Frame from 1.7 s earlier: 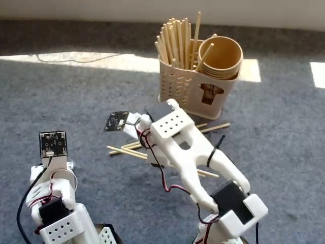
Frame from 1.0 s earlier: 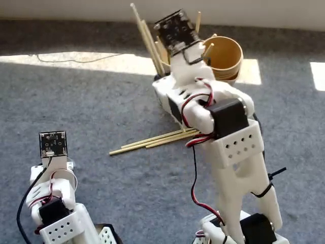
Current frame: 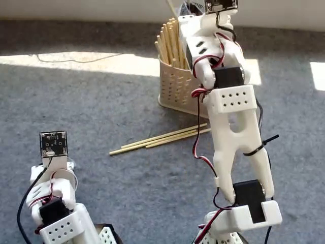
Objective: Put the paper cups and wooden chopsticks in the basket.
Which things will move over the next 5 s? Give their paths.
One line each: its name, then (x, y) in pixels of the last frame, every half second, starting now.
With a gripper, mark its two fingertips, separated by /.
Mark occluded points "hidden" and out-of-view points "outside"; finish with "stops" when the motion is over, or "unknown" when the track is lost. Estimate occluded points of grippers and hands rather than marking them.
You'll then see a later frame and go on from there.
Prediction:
wooden chopstick: (187, 30) (182, 35) (162, 34) (139, 47) (130, 54) (130, 54) (130, 54) (130, 54) (129, 55) (126, 59) (125, 65)
wooden chopstick: (189, 32) (188, 36) (178, 50) (175, 53) (175, 53) (175, 53) (175, 53) (175, 53) (175, 53) stops
right gripper: (184, 2)/(188, 2) (184, 28)/(189, 28) (181, 31)/(197, 29) (161, 53)/(175, 50) (133, 82)/(143, 77) (121, 82)/(133, 77) (122, 73)/(136, 69) (126, 76)/(144, 73) (132, 78)/(150, 74) (133, 82)/(143, 79) (134, 87)/(139, 84)

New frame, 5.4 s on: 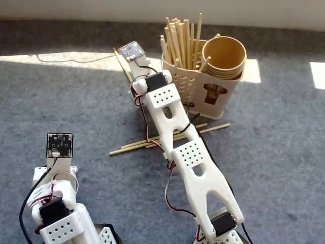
wooden chopstick: (129, 77) (124, 90) (129, 99) (134, 130) (142, 143) (144, 147) (145, 151) (146, 152) (146, 148) (138, 132) (131, 116)
wooden chopstick: (153, 142) (153, 142) (153, 142) (153, 142) (153, 142) (153, 142) (153, 142) (154, 144) (154, 148) (142, 127) (129, 106)
wooden chopstick: (164, 136) (164, 136) (164, 136) (164, 136) (164, 136) (164, 136) (164, 136) (165, 139) (170, 154) hidden hidden
wooden chopstick: (188, 136) (188, 136) (188, 136) (188, 136) (188, 136) (188, 136) (188, 136) (187, 140) (183, 159) (188, 169) (193, 178)
right gripper: (136, 95)/(141, 91) (130, 100)/(134, 96) (131, 103)/(134, 99) (143, 135)/(145, 131) (157, 151)/(159, 146) (151, 152)/(156, 141) (134, 159)/(142, 139) (135, 158)/(142, 141) (139, 148)/(142, 142) (131, 129)/(134, 124) (122, 110)/(126, 106)

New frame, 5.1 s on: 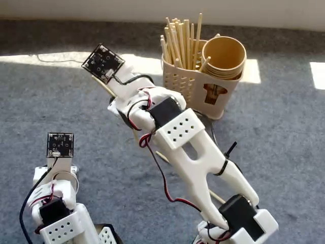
wooden chopstick: (129, 113) (126, 83) (143, 77) (157, 59) (184, 42) (193, 45) (188, 53) (186, 55) stops
wooden chopstick: (127, 102) (123, 82) (138, 70) (152, 51) (181, 36) (190, 39) (186, 47) (185, 50) stops
wooden chopstick: hidden (159, 151) (177, 179) (175, 184) stops
left gripper: (58, 173)/(62, 173) (58, 173)/(62, 173) (58, 173)/(62, 173) (58, 173)/(62, 173) (58, 173)/(62, 173) (58, 173)/(62, 173) (58, 173)/(62, 173) (59, 171)/(63, 171) (61, 167)/(65, 167) (70, 153)/(74, 154) (91, 146)/(94, 150)
right gripper: (120, 106)/(124, 102) (116, 69)/(122, 66) (128, 50)/(134, 47) (140, 30)/(146, 27) (173, 9)/(180, 8) (185, 21)/(194, 19) (189, 34)/(194, 33) (199, 65)/(203, 64) (218, 109)/(222, 109) (225, 133)/(229, 132) (239, 133)/(242, 133)

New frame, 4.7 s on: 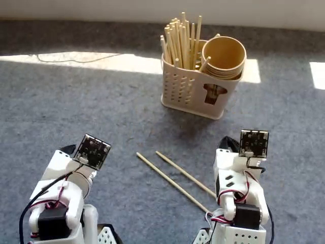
wooden chopstick: (175, 184) (175, 184) (175, 184) (175, 184) (174, 181) (173, 175) (158, 162) (135, 152) (133, 156) (132, 152) (130, 146)
wooden chopstick: (194, 180) (194, 180) (194, 180) (194, 180) (194, 179) (191, 175) (175, 161) (152, 143) (149, 143) (149, 143) (146, 143)
left gripper: (75, 145)/(79, 147) (108, 152)/(110, 159) (146, 161)/(145, 177) (167, 161)/(163, 184) (171, 162)/(167, 181) (169, 165)/(167, 175) (154, 158)/(154, 163) (132, 143)/(135, 153) (138, 139)/(143, 156) (151, 138)/(155, 149) (152, 140)/(154, 144)
right gripper: (225, 137)/(228, 136) (244, 133)/(247, 133) (255, 135)/(258, 135) (261, 136)/(264, 137) stops

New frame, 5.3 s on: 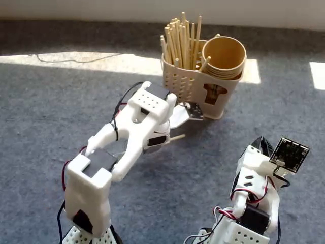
wooden chopstick: (128, 147) hidden hidden (181, 31) (194, 30) (195, 44) (193, 55) (192, 57) hidden hidden hidden
wooden chopstick: (142, 145) hidden hidden (184, 21) (197, 21) (198, 44) (196, 65) (196, 65) hidden hidden hidden
left gripper: (150, 141)/(152, 146) (147, 117)/(150, 120) (168, 54)/(172, 56) (188, 8)/(192, 8) (201, 7)/(205, 8) (199, 28)/(208, 32) (191, 40)/(209, 48) (200, 35)/(212, 39) (195, 40)/(200, 41) (155, 50)/(159, 51) (115, 60)/(119, 61)
right gripper: (261, 136)/(264, 137) (261, 136)/(264, 137) (261, 136)/(264, 137) (261, 136)/(264, 137) (261, 136)/(264, 137) (261, 136)/(264, 137) (261, 136)/(264, 137) (260, 136)/(263, 137) (257, 136)/(260, 136) (253, 135)/(257, 136) (250, 135)/(253, 135)

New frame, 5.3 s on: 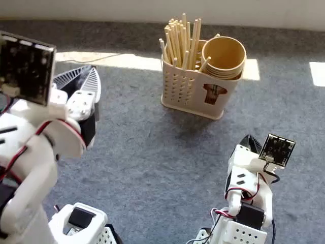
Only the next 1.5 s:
left gripper: (90, 66)/(95, 67) (85, 107)/(89, 108) (93, 122)/(97, 123) (93, 147)/(96, 148)
right gripper: (248, 135)/(251, 135) (227, 135)/(230, 135) (216, 140)/(219, 139) (213, 160)/(217, 159)

